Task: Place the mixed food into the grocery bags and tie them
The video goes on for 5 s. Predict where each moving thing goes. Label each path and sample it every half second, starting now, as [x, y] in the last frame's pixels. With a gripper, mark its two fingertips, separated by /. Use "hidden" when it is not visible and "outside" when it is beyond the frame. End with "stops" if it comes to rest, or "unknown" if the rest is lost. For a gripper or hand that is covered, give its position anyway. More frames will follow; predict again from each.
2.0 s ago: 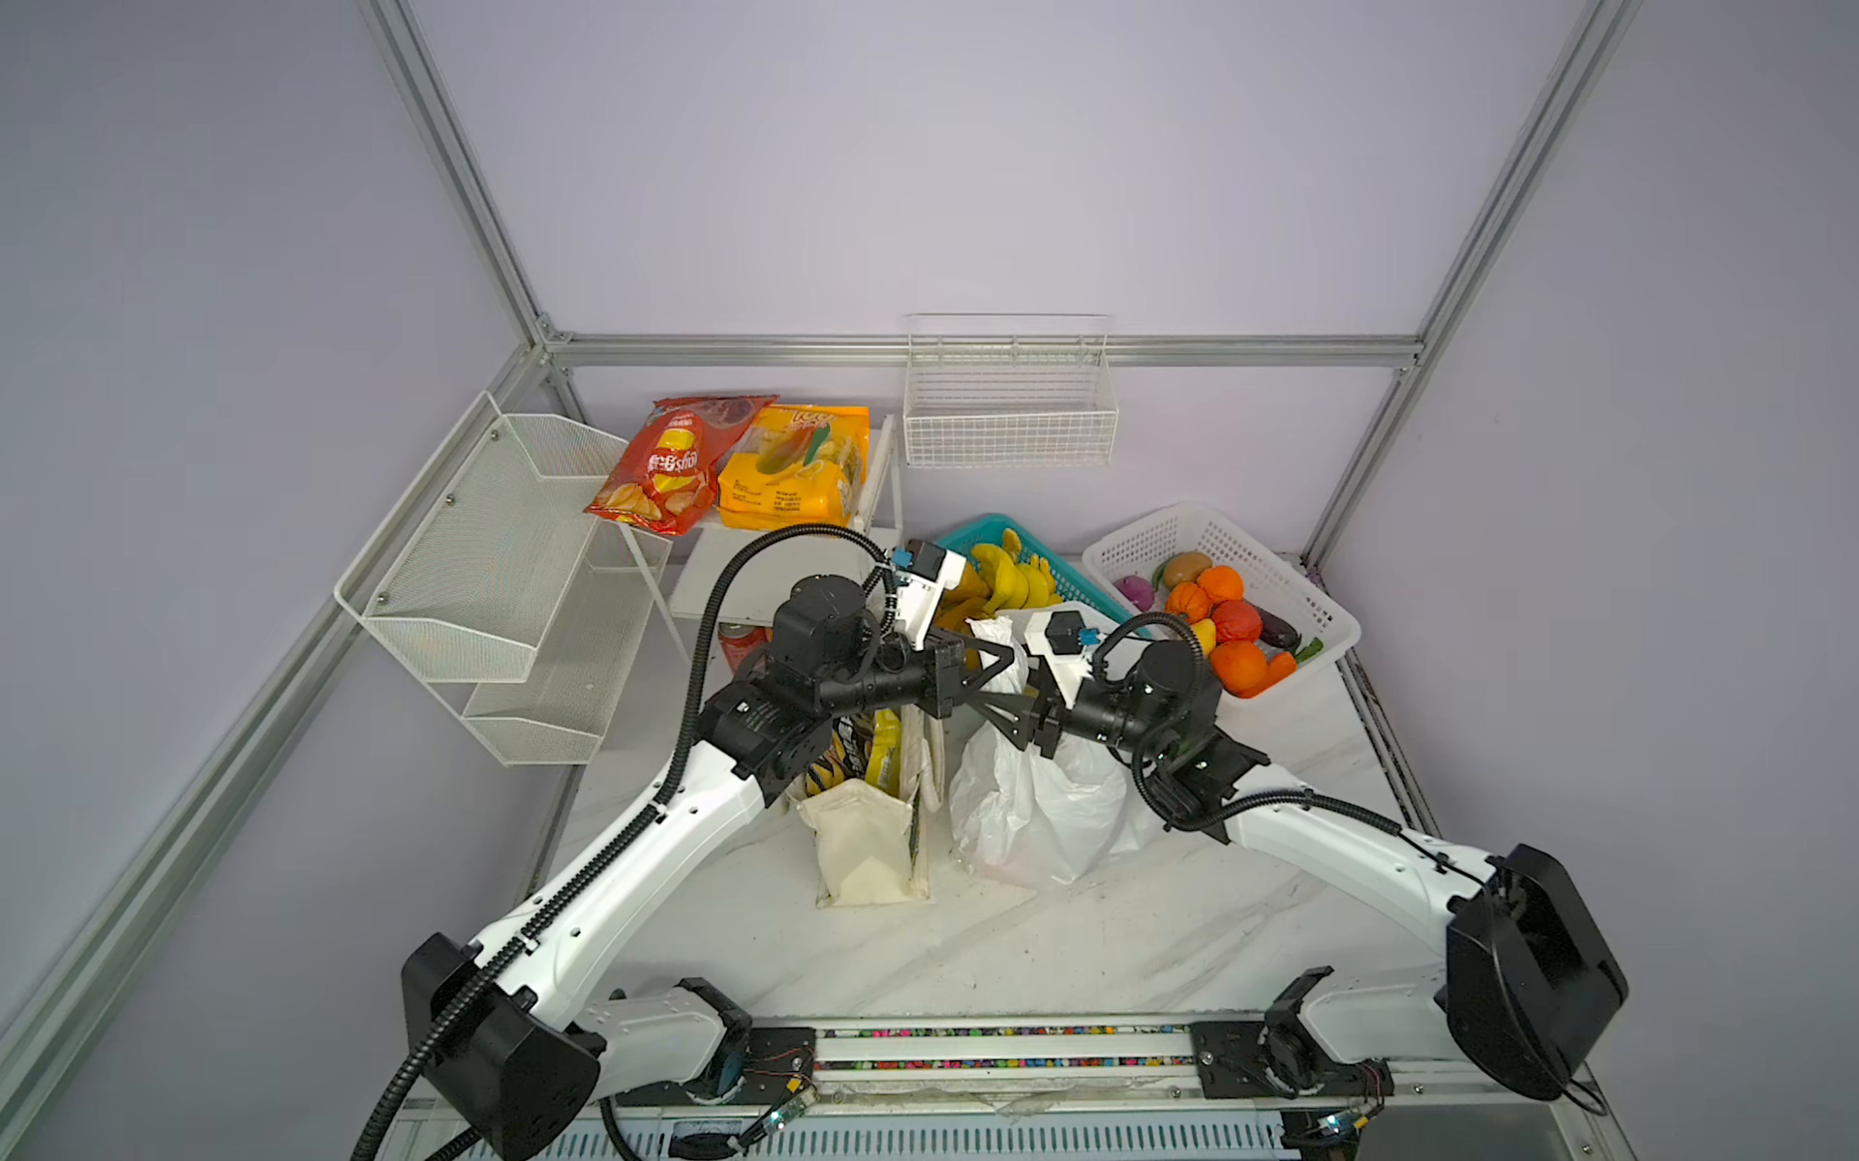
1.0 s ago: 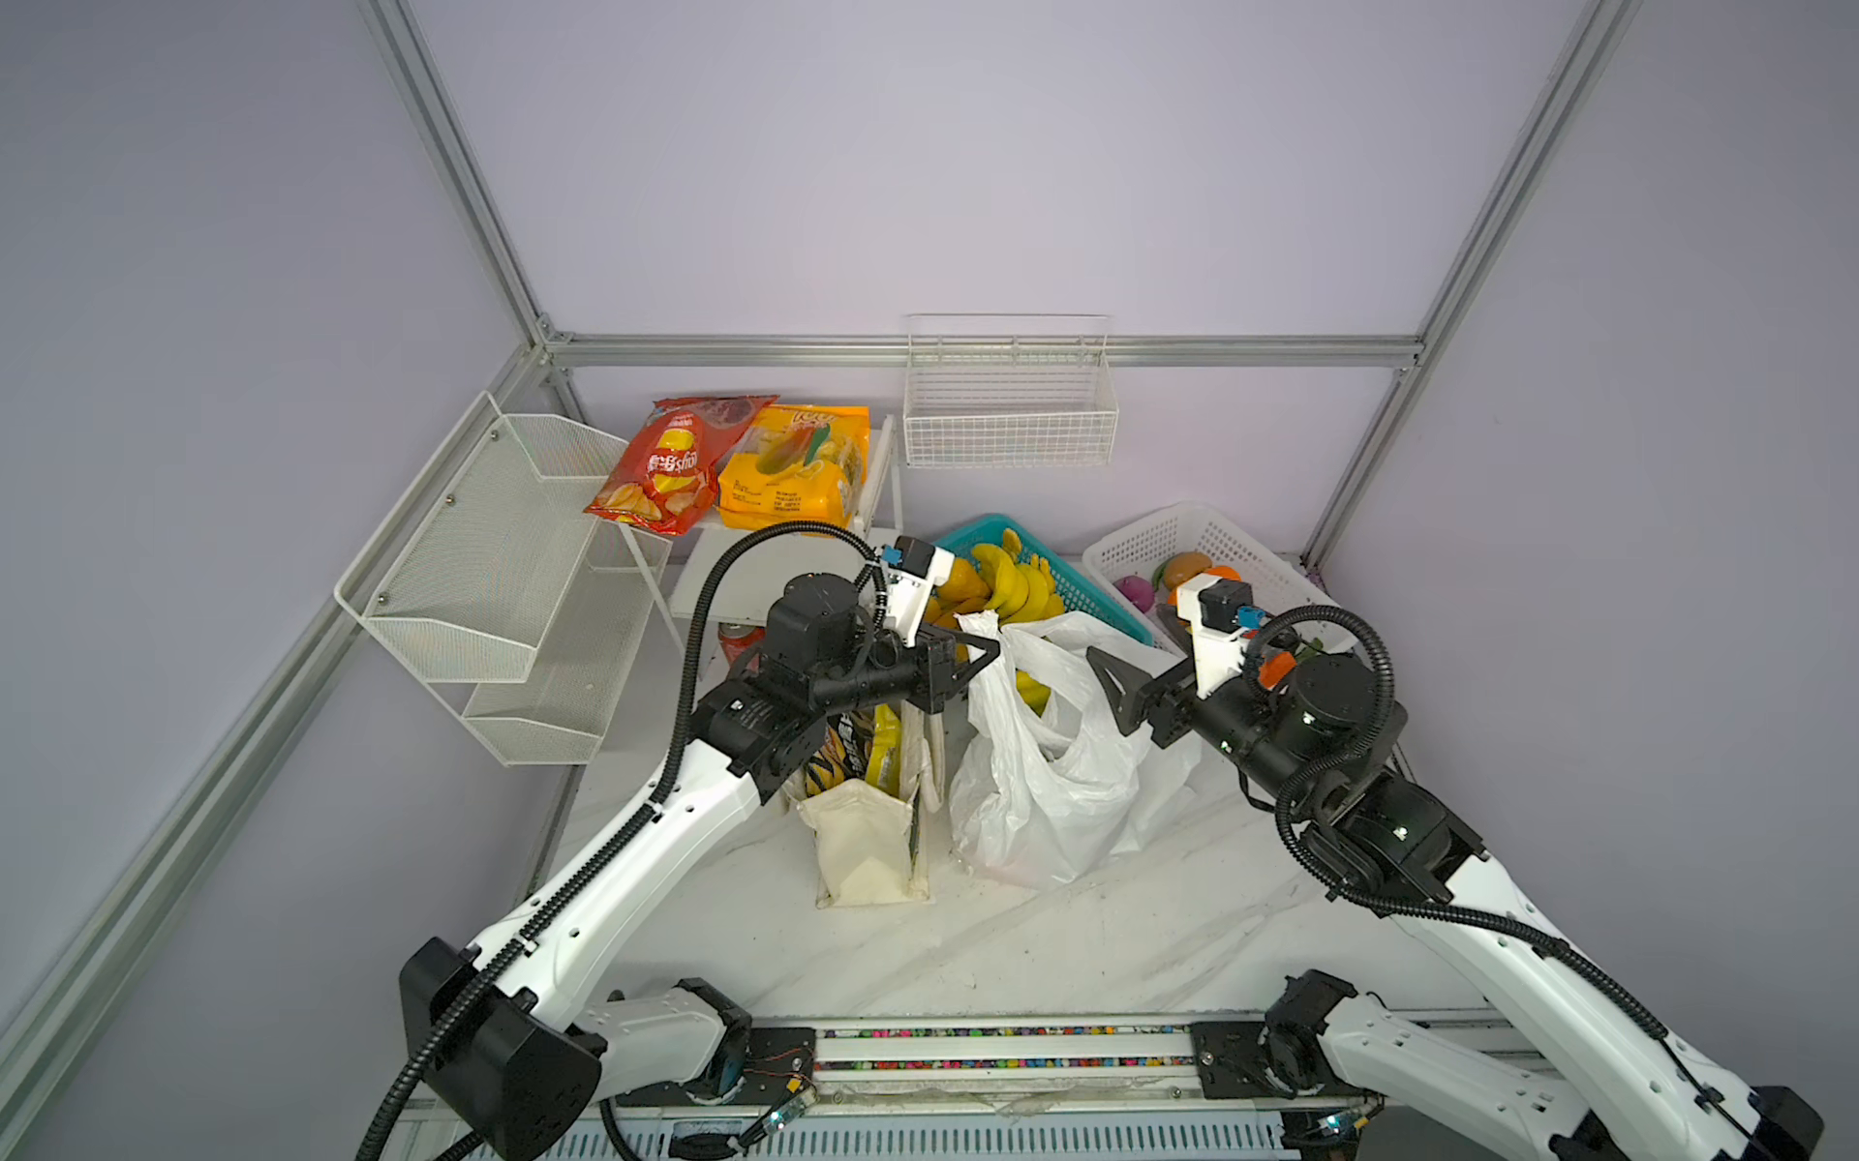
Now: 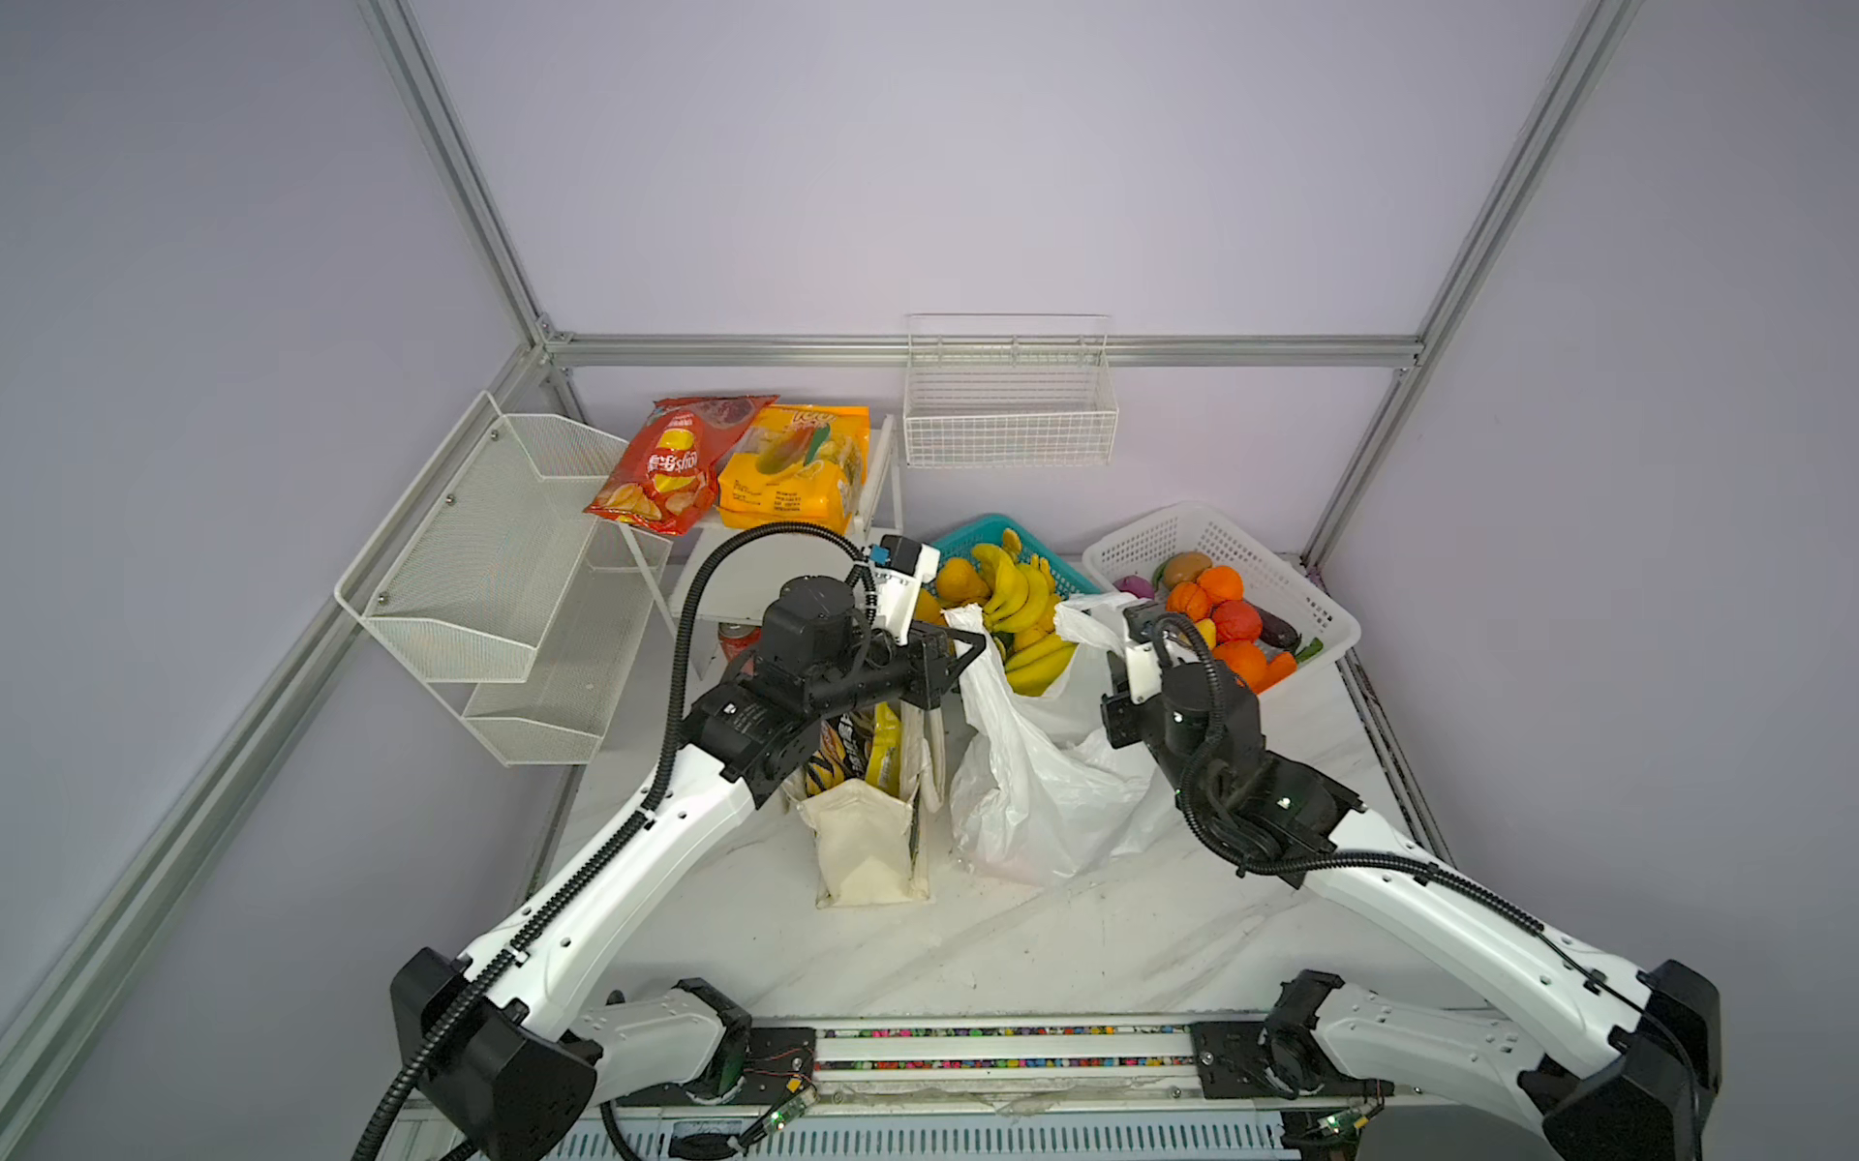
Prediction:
robot's left gripper: [980, 639]/[984, 641] [882, 579]/[943, 589] [1042, 530]/[1095, 569] [1083, 597]/[1110, 631] [1101, 606]/[1102, 607] [1097, 620]/[1098, 622] [1079, 606]/[1080, 608] [1079, 599]/[1080, 601] [1086, 595]/[1087, 596] [1094, 592]/[1094, 594] [1099, 605]/[1099, 606]
robot's right gripper: [1108, 655]/[1125, 649] [1121, 652]/[1122, 652] [1115, 656]/[1116, 656] [1115, 656]/[1116, 656] [1091, 663]/[1151, 650] [1097, 651]/[1179, 614] [1102, 629]/[1159, 571] [1070, 652]/[1080, 618] [1074, 709]/[1112, 649] [1053, 641]/[1109, 612] [1100, 692]/[1151, 679]

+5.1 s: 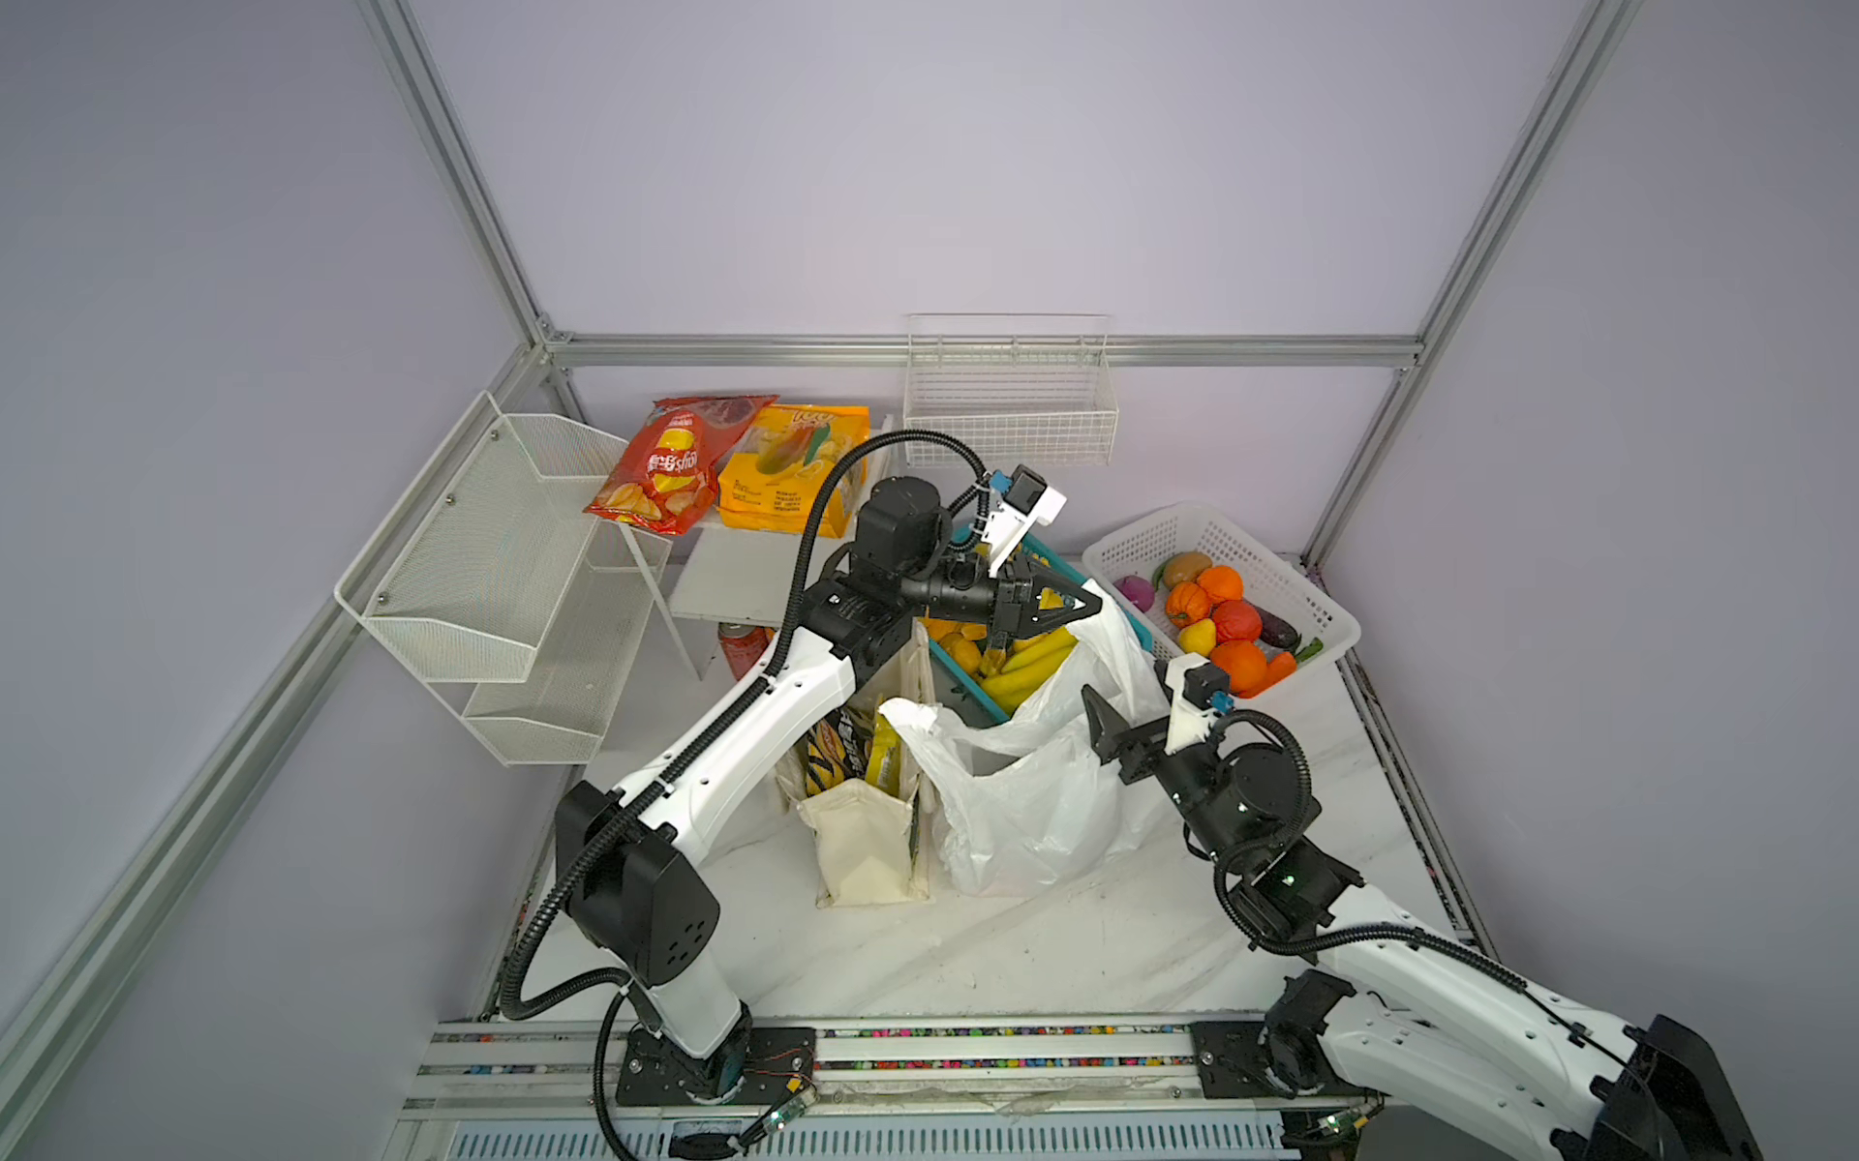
white plastic bag: [1043, 766] [1038, 759] [1041, 766] [1057, 771] [1078, 769] stops
robot's left gripper: [1099, 602]/[1100, 604] [1100, 599]/[1101, 601] [1100, 606]/[1101, 607] [1097, 613]/[1098, 614] [1089, 613]/[1090, 614] [1090, 607]/[1091, 608] [1005, 533]/[1036, 561] [970, 632]/[991, 715] [1016, 662]/[1024, 732] [1050, 669]/[1053, 742] [1053, 679]/[1055, 716]
robot's right gripper: [1086, 688]/[1152, 664] [1057, 632]/[1120, 617] [1107, 686]/[1138, 683] [1065, 684]/[1134, 649] [1113, 652]/[1158, 609] [1089, 676]/[1100, 646] [1100, 657]/[1101, 656] [1113, 646]/[1113, 646] stops

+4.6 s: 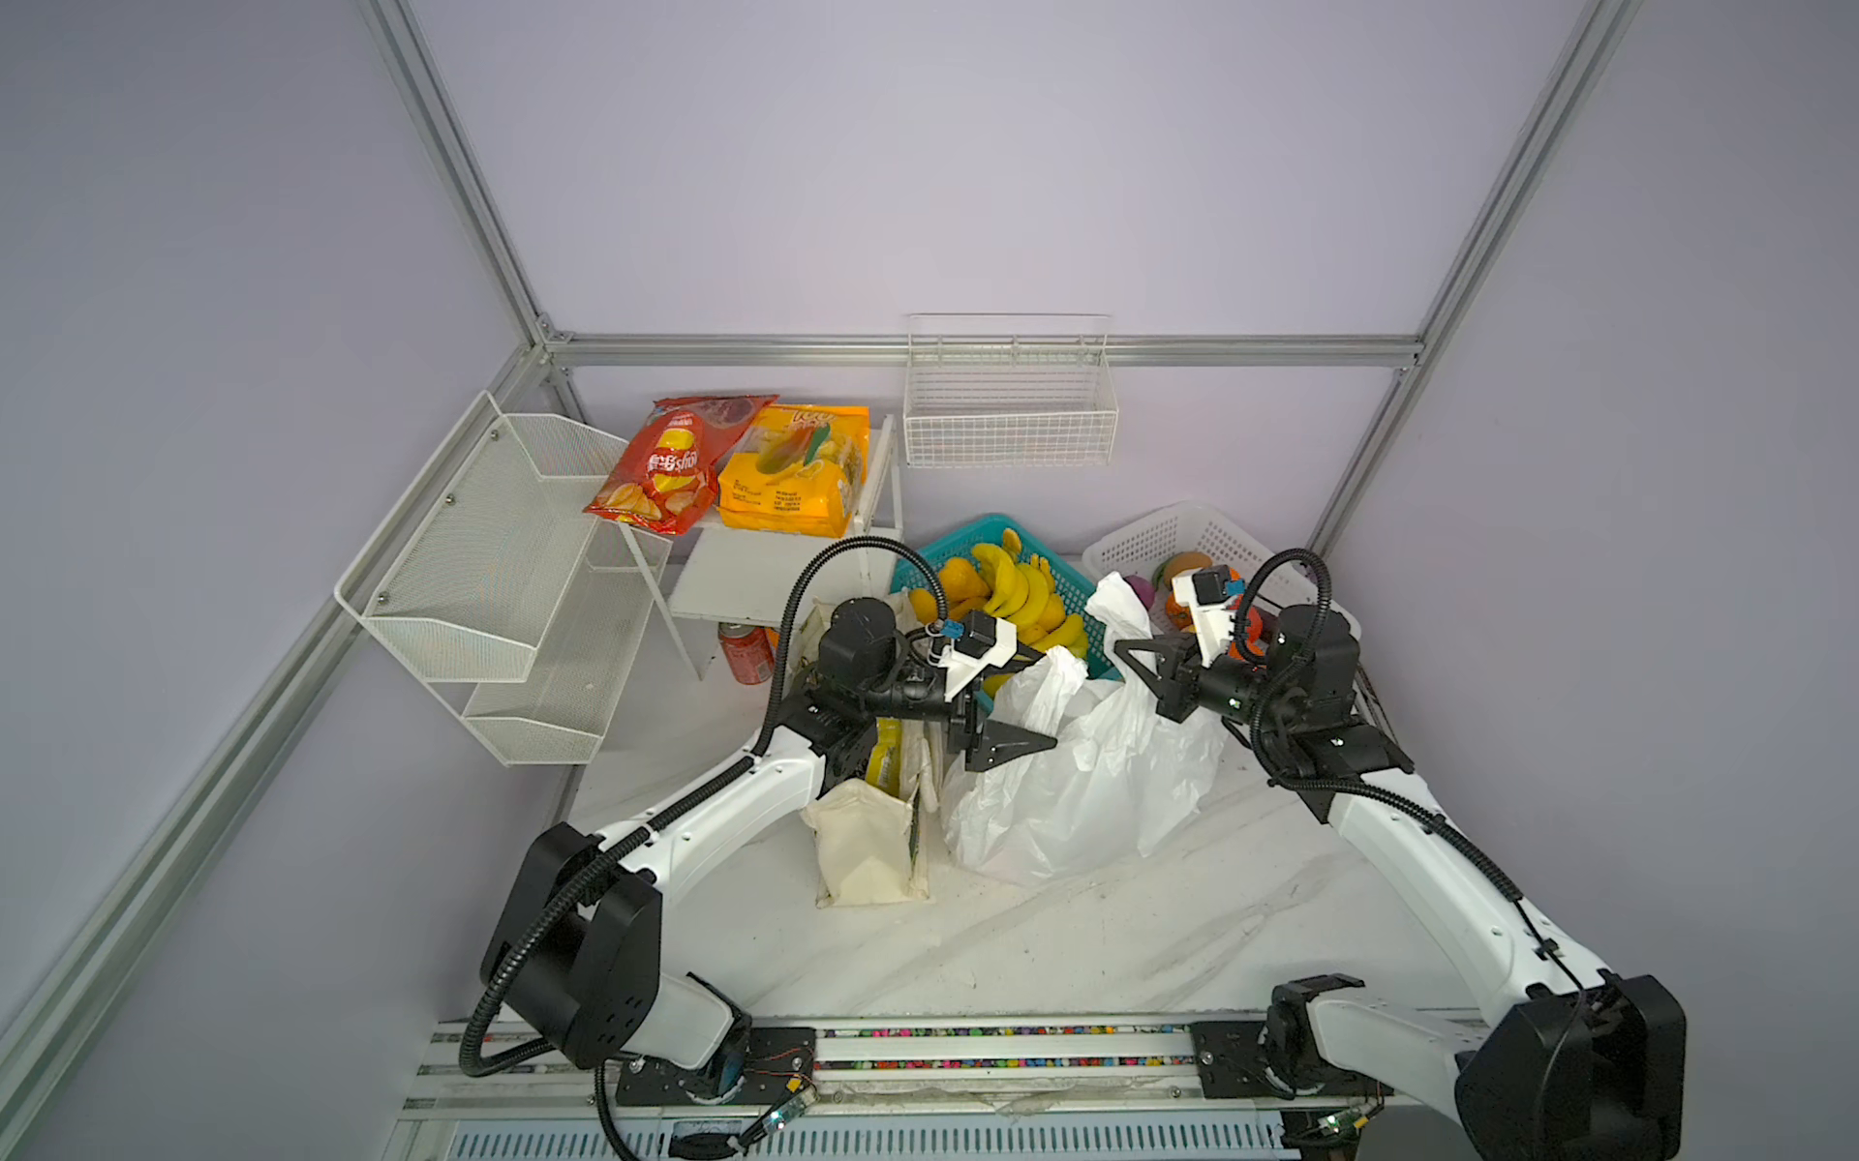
robot's left gripper: [1052, 665]/[1054, 741] [1050, 692]/[1052, 713] [1053, 685]/[1054, 689] [1071, 696]/[1071, 699] [1072, 691]/[1072, 693] stops
robot's right gripper: [1118, 645]/[1119, 645] [1119, 644]/[1120, 644] [1112, 649]/[1113, 648] [1088, 681]/[1097, 669] [1082, 689]/[1107, 658] [1076, 684]/[1109, 647] [1064, 669]/[1103, 625] [1069, 675]/[1080, 650] [1074, 692]/[1088, 658] [1075, 684]/[1089, 648] [1068, 678]/[1095, 626]

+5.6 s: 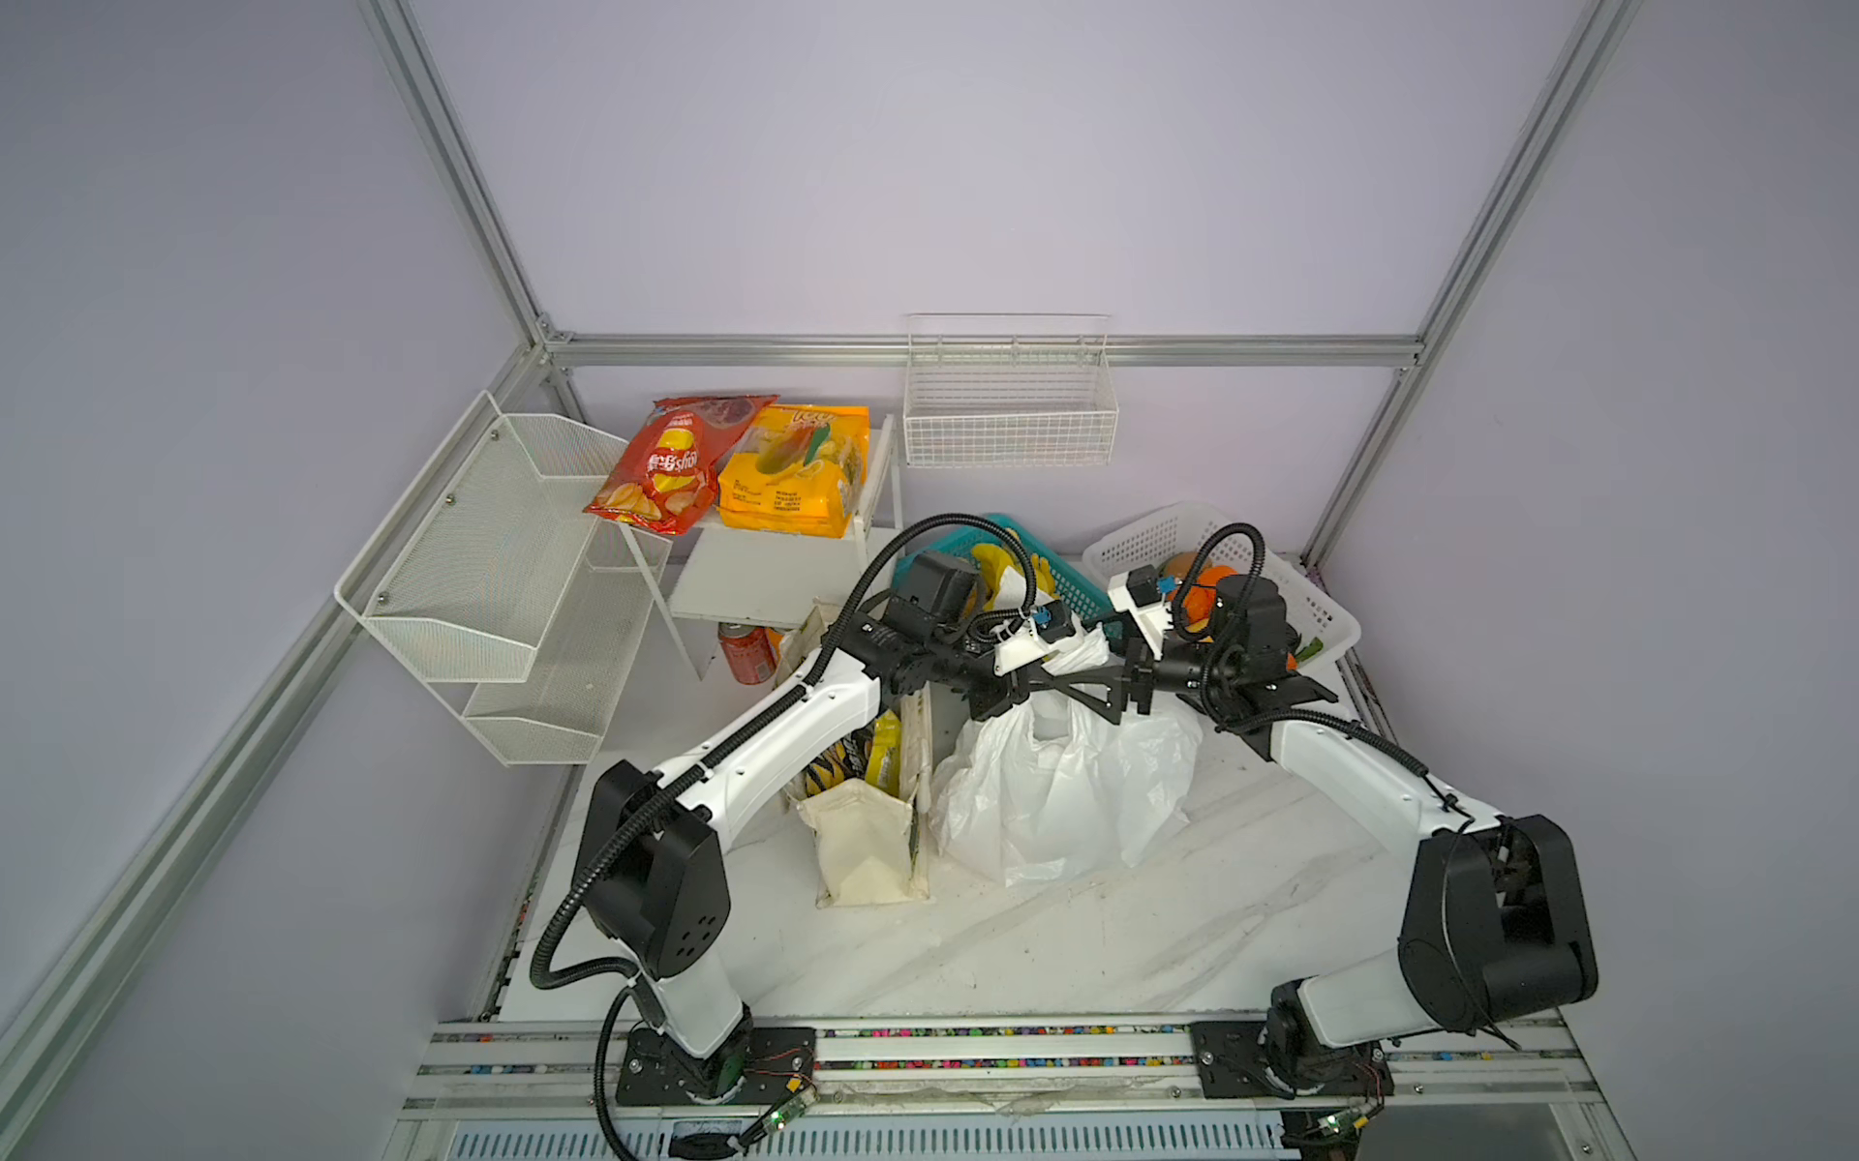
robot's left gripper: [1060, 682]/[1060, 684] [1056, 678]/[1056, 681] [1059, 675]/[1059, 678] [1061, 670]/[1061, 673] [1062, 671]/[1062, 674] [1061, 679]/[1061, 682] [1028, 636]/[1048, 692] [1043, 617]/[1056, 644] [1060, 632]/[1060, 634] [1075, 687]/[1076, 690] [1070, 697]/[1071, 700]
robot's right gripper: [1055, 683]/[1069, 632] [1049, 682]/[1057, 632] [1053, 681]/[1055, 652] [1058, 670]/[1061, 648] [1059, 665]/[1061, 643] [1060, 659]/[1061, 650] [1073, 660]/[1073, 659] [1076, 674]/[1076, 673] [1083, 654]/[1084, 653] [1083, 658]/[1084, 657] [1081, 669]/[1088, 663]

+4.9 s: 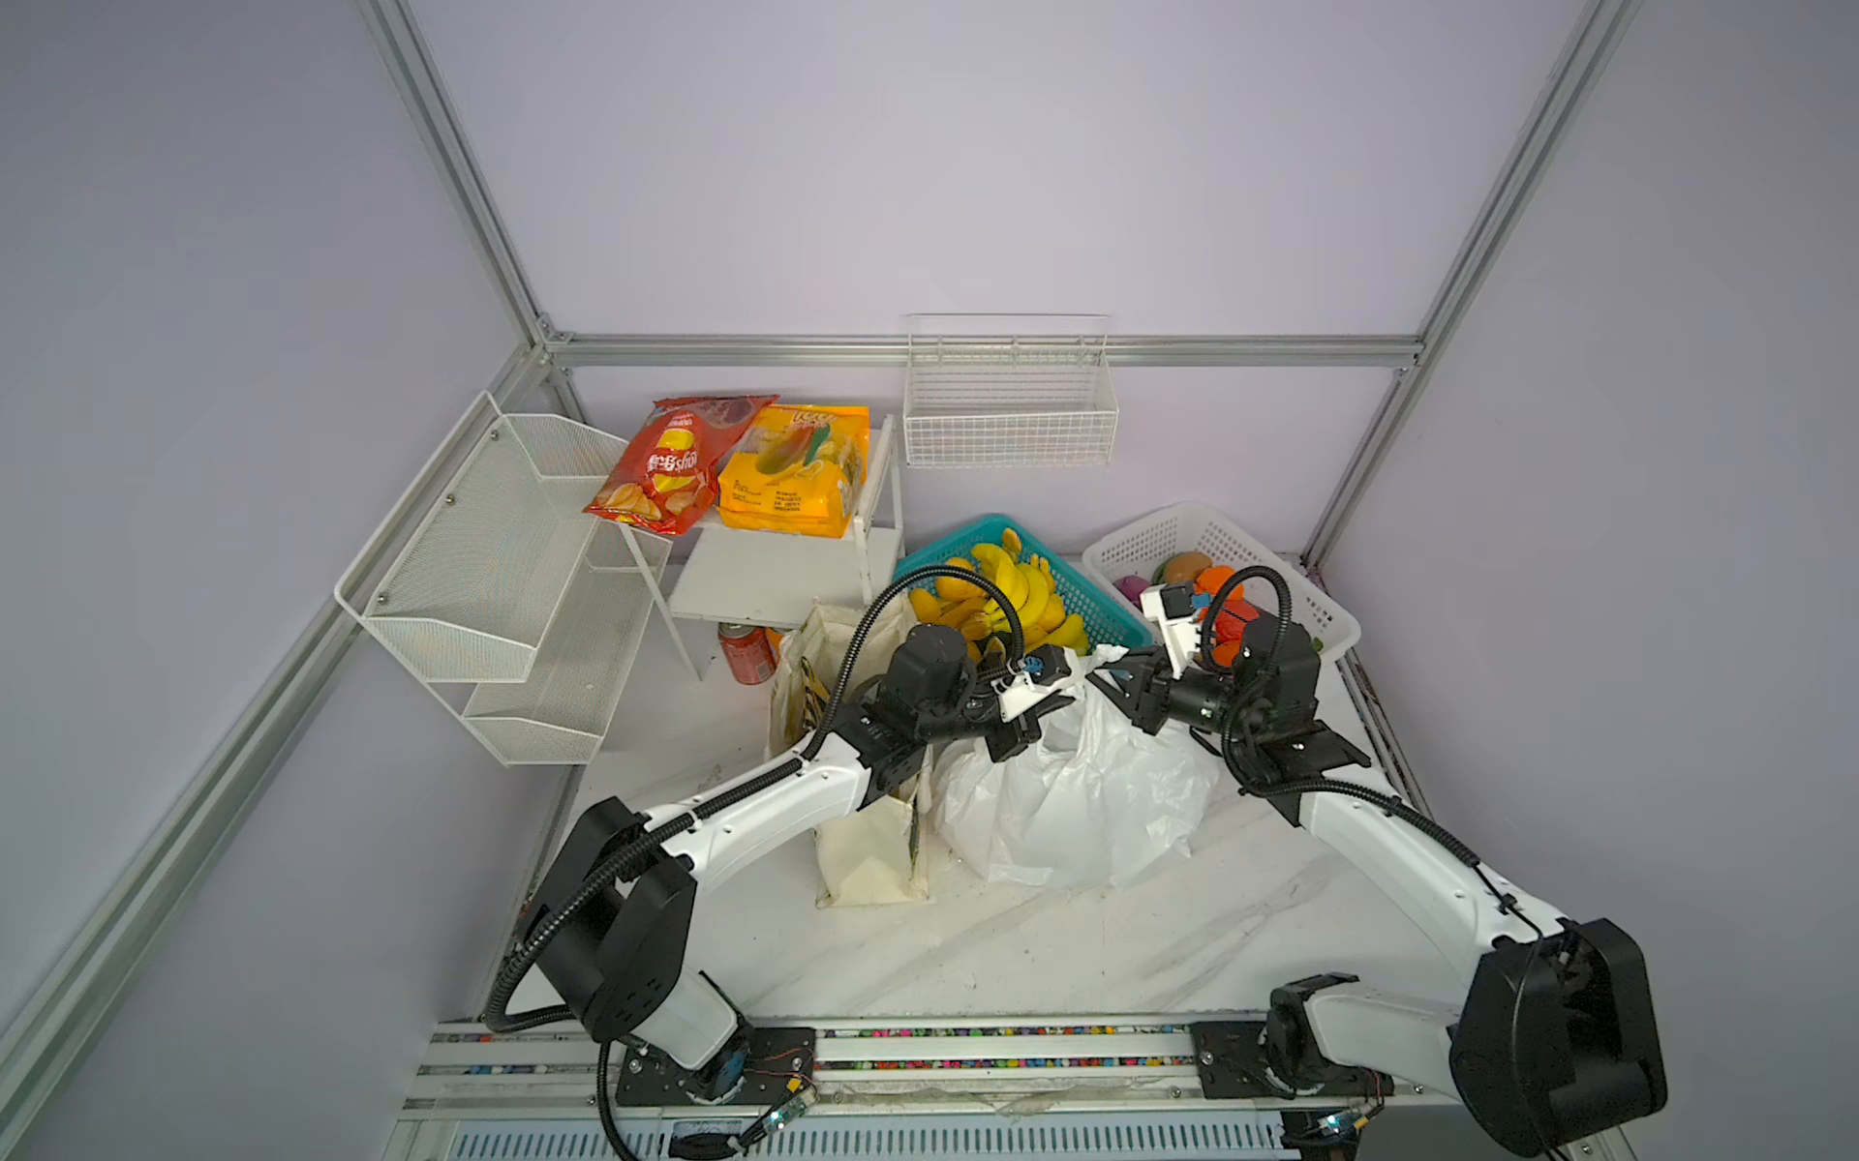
robot's left gripper: [1071, 696]/[1072, 699] [1070, 699]/[1071, 702] [1068, 703]/[1069, 706] [1067, 706]/[1068, 709] [1060, 706]/[1061, 709] [1049, 696]/[1060, 747] [1029, 649]/[1047, 707] [1057, 673]/[1064, 701] [1059, 675]/[1060, 678] stops

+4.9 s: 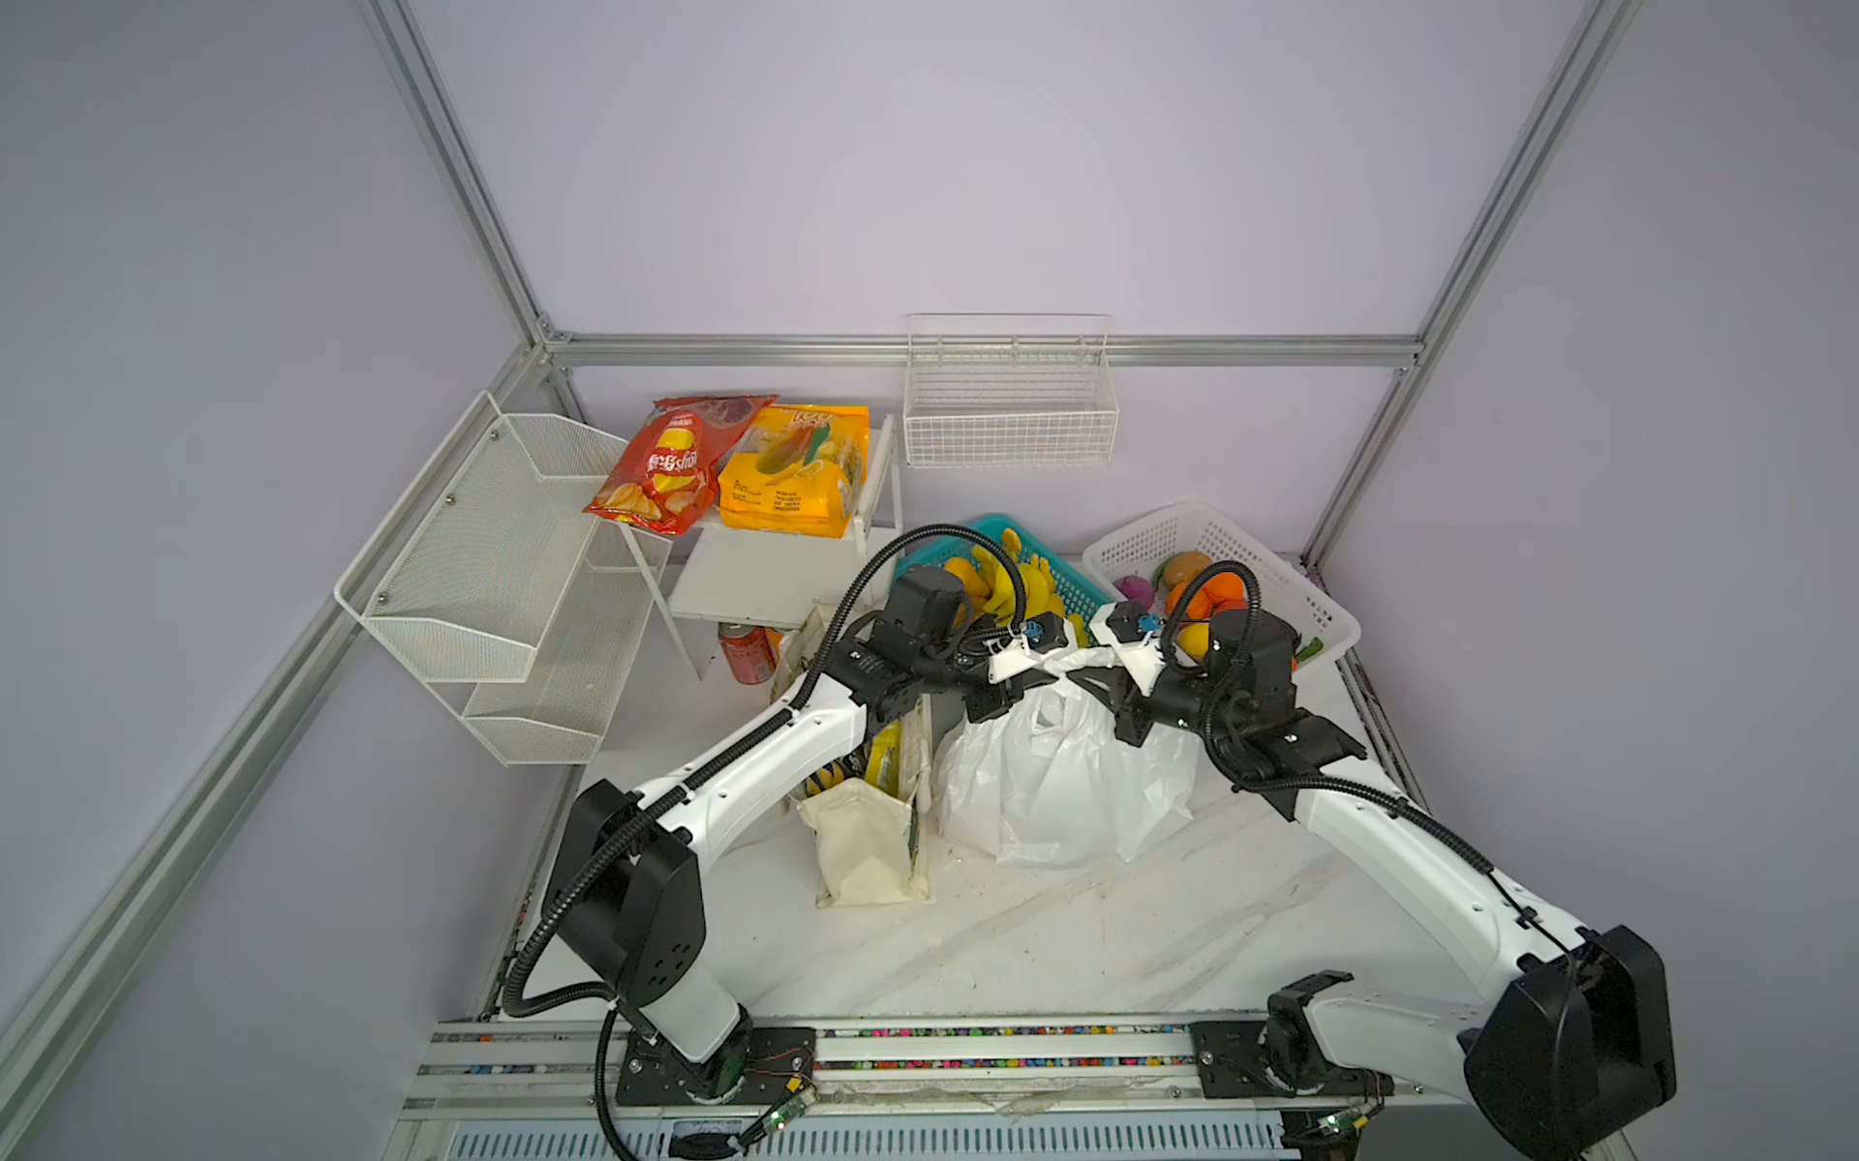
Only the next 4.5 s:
robot's left gripper: [1054, 666]/[1056, 679] [1044, 685]/[1047, 700] [1044, 672]/[1045, 675] [1056, 698]/[1057, 701] [1093, 729]/[1096, 734] [1090, 723]/[1110, 768] [1018, 660]/[1044, 712] [1019, 711]/[1028, 744] [1044, 695]/[1051, 724] [1054, 698]/[1058, 713]

